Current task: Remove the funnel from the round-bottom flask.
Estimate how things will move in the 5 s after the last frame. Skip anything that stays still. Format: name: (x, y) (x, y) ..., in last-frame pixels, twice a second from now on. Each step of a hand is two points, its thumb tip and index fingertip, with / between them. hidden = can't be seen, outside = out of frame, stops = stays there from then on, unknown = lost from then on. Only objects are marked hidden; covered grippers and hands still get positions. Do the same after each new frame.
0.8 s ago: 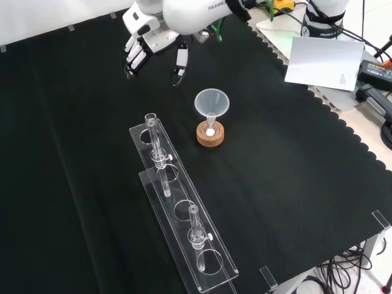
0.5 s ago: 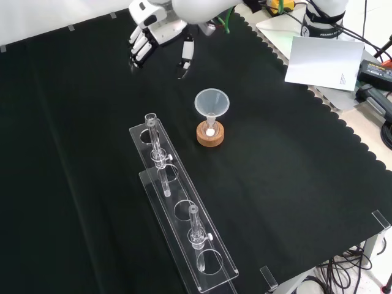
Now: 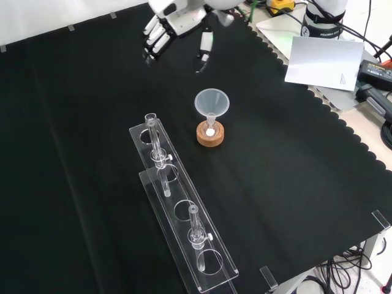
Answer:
white five-fingered robot hand: (198, 72)/(149, 64) (227, 73)/(174, 68) (243, 77)/(188, 74) (250, 83)/(194, 81) (250, 92)/(195, 94) (247, 100)/(193, 104) (244, 105)/(190, 108) (241, 109)/(187, 111) (238, 110)/(185, 114) (235, 111)/(185, 116) (233, 112)/(188, 116)

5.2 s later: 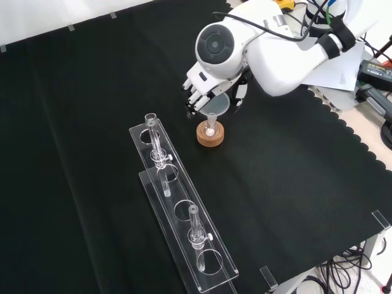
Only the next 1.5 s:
translucent plastic funnel: (213, 105) (215, 100) (217, 85) (219, 73)
white five-fingered robot hand: (233, 112)/(190, 116) (232, 108)/(192, 108) (234, 95)/(194, 92) (236, 84)/(195, 78)

